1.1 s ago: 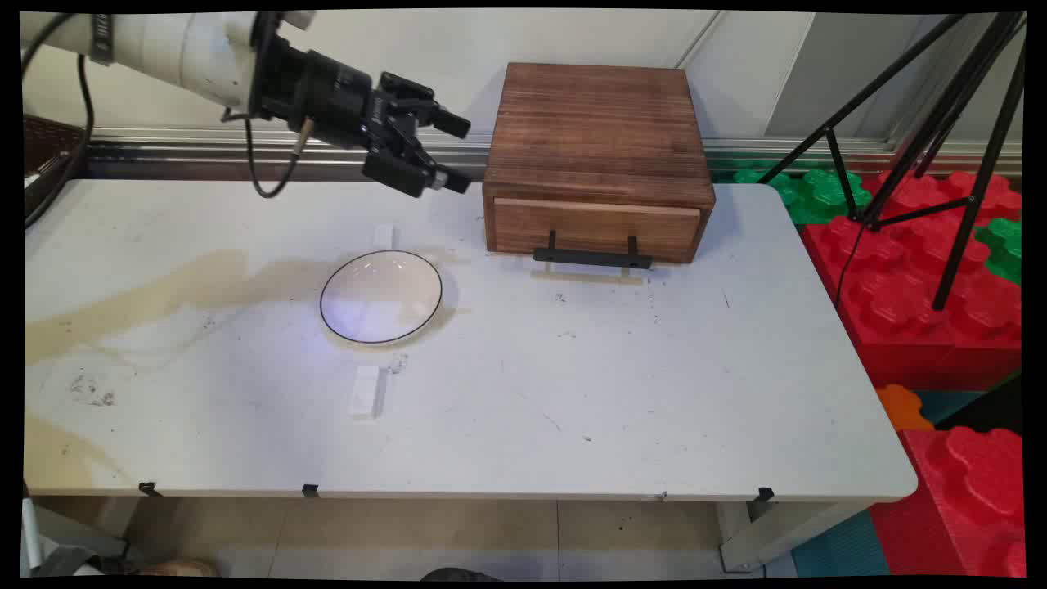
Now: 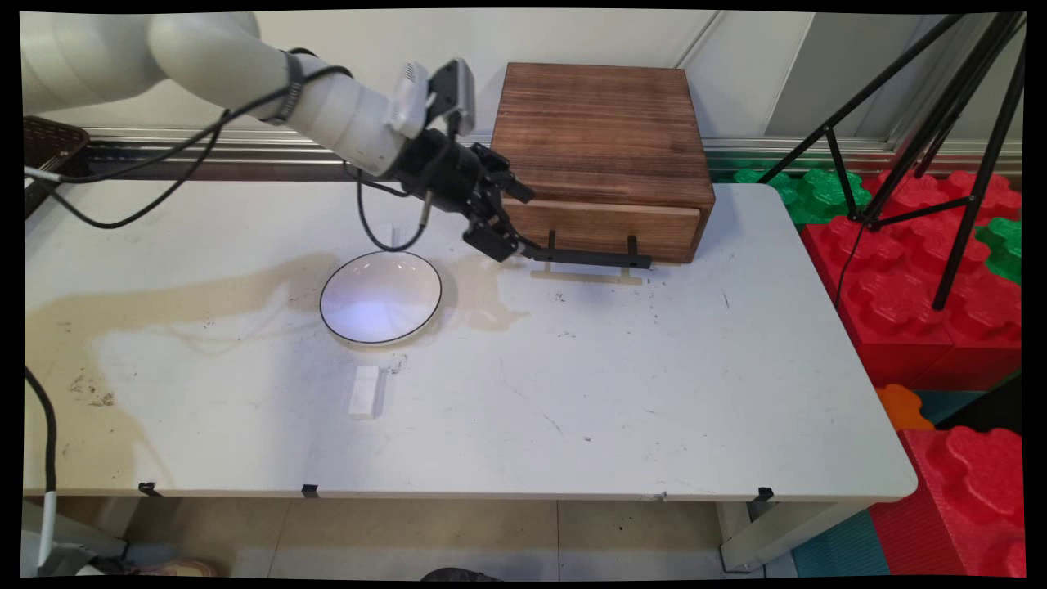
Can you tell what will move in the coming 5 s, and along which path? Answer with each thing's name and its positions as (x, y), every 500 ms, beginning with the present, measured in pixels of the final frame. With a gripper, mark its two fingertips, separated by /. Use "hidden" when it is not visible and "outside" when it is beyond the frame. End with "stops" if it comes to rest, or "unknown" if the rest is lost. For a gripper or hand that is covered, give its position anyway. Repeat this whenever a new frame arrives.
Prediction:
wooden drawer with black handle: (595, 190) (595, 190) (595, 190) (595, 190) (595, 190) (595, 191) (595, 196) (596, 206) (597, 220) (597, 234) (599, 248)
silver fork: hidden hidden hidden hidden hidden hidden hidden hidden (602, 227) (602, 242) (603, 257)
white cutlery rest: hidden hidden hidden hidden hidden hidden hidden hidden (620, 210) (620, 224) (622, 238)
black two-finger gripper: (532, 196)/(533, 252) (547, 217)/(550, 271) (554, 234)/(558, 287) (566, 236)/(569, 292) (581, 241)/(584, 296) (592, 251)/(594, 305) (601, 260)/(604, 317) (610, 274)/(613, 333) (618, 295)/(617, 357) (620, 316)/(618, 381) (621, 336)/(615, 402)

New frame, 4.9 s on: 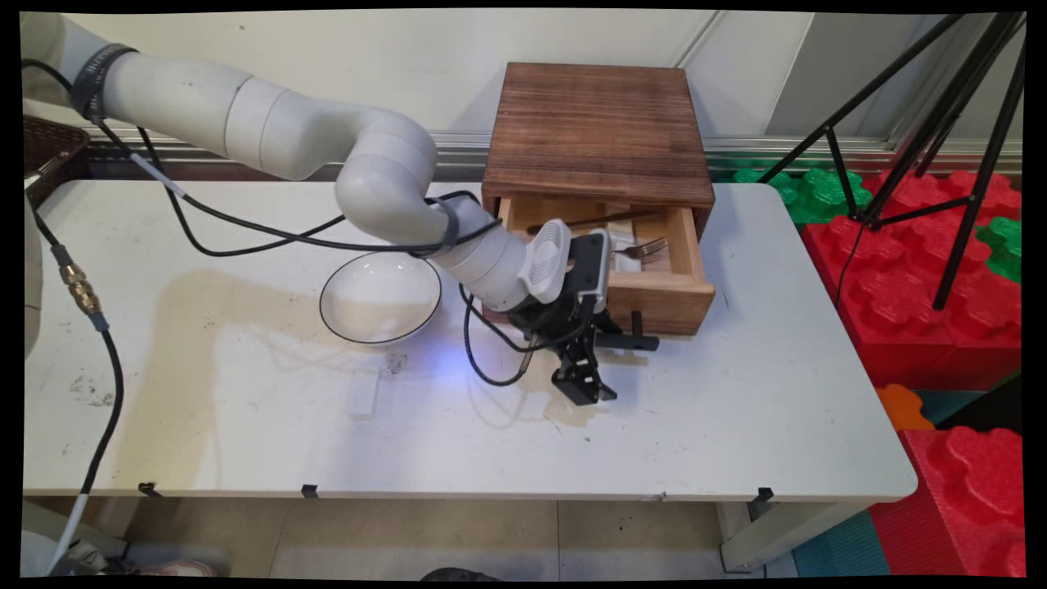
wooden drawer with black handle: (599, 244) (599, 258) (600, 273) (602, 282) (602, 286) (602, 286) (602, 286) (602, 287) (603, 292) (604, 298) (605, 306)
silver table knife: (594, 219) (594, 233) (595, 247) (595, 256) (595, 260) (595, 260) (595, 260) (595, 260) (595, 265) (596, 270) (597, 278)
silver fork: (602, 254) (604, 268) (604, 283) (605, 294) (605, 298) (605, 298) (605, 298) (605, 298) (606, 303) (607, 309) (609, 317)
white cutlery rest: (622, 234) (623, 248) (625, 265) (625, 274) (625, 278) (625, 278) (625, 278) (625, 278) (626, 284) (627, 290) (627, 299)
black two-finger gripper: (622, 330)/(615, 396) (620, 350)/(613, 417) (617, 371)/(609, 442) (614, 382)/(604, 456) (609, 388)/(599, 463) (600, 388)/(590, 463) (596, 386)/(586, 461) (589, 387)/(579, 460) (585, 393)/(575, 468) (582, 400)/(572, 477) (581, 412)/(571, 492)

